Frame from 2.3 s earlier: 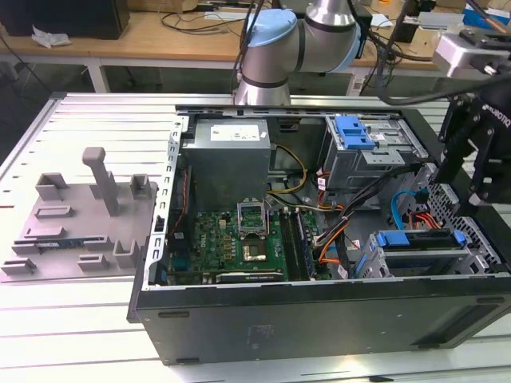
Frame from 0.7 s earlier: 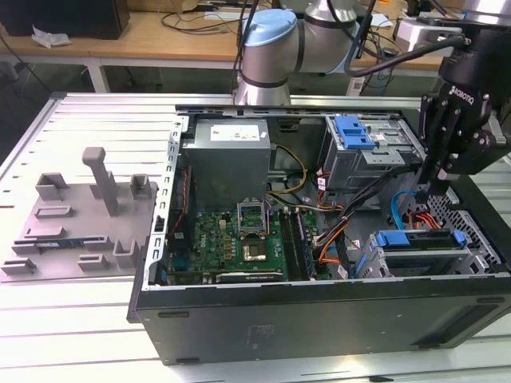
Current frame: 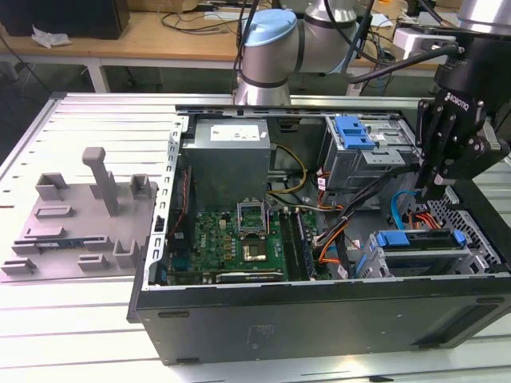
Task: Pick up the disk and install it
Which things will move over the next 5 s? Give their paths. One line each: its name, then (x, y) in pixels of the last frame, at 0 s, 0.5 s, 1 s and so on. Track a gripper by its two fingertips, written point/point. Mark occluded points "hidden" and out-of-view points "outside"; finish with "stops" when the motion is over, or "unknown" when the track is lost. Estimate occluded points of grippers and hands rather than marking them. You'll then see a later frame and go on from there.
gripper: (424, 188)/(431, 197) (422, 189)/(429, 199) (422, 189)/(429, 199) (422, 190)/(429, 200) (422, 189)/(429, 198) (421, 191)/(429, 200) (420, 192)/(428, 201) (422, 194)/(426, 199) (420, 196)/(423, 199) (418, 197)/(420, 199) (422, 199)/(424, 202)

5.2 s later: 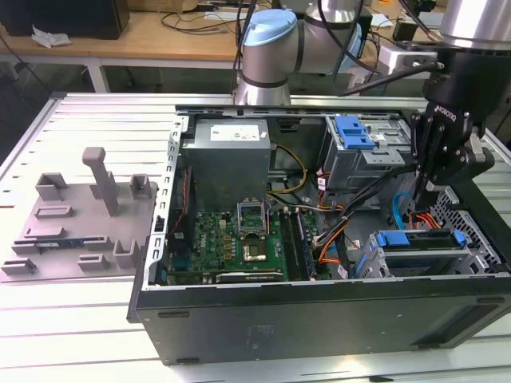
gripper: (422, 200)/(424, 203) (422, 201)/(424, 204) (423, 202)/(425, 206) (425, 206)/(427, 210) (425, 209)/(427, 213) (425, 215)/(427, 218) (426, 219)/(428, 222) (426, 220)/(428, 224) stops

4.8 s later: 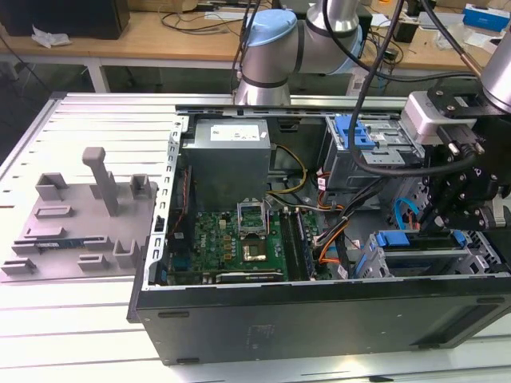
gripper: (428, 223)/(430, 227) (428, 223)/(430, 227) (428, 224)/(430, 228) (428, 224)/(430, 228) (428, 224)/(430, 228) (427, 225)/(429, 229) (427, 226)/(429, 230) (426, 227)/(428, 231) (425, 229)/(427, 234) (425, 220)/(431, 234) (424, 211)/(435, 233)

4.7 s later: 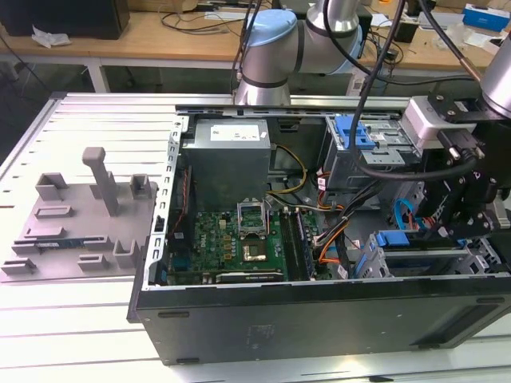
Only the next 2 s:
gripper: (423, 215)/(434, 237) (424, 206)/(435, 228) (432, 193)/(436, 200) (434, 194)/(434, 195) (434, 194)/(434, 195)

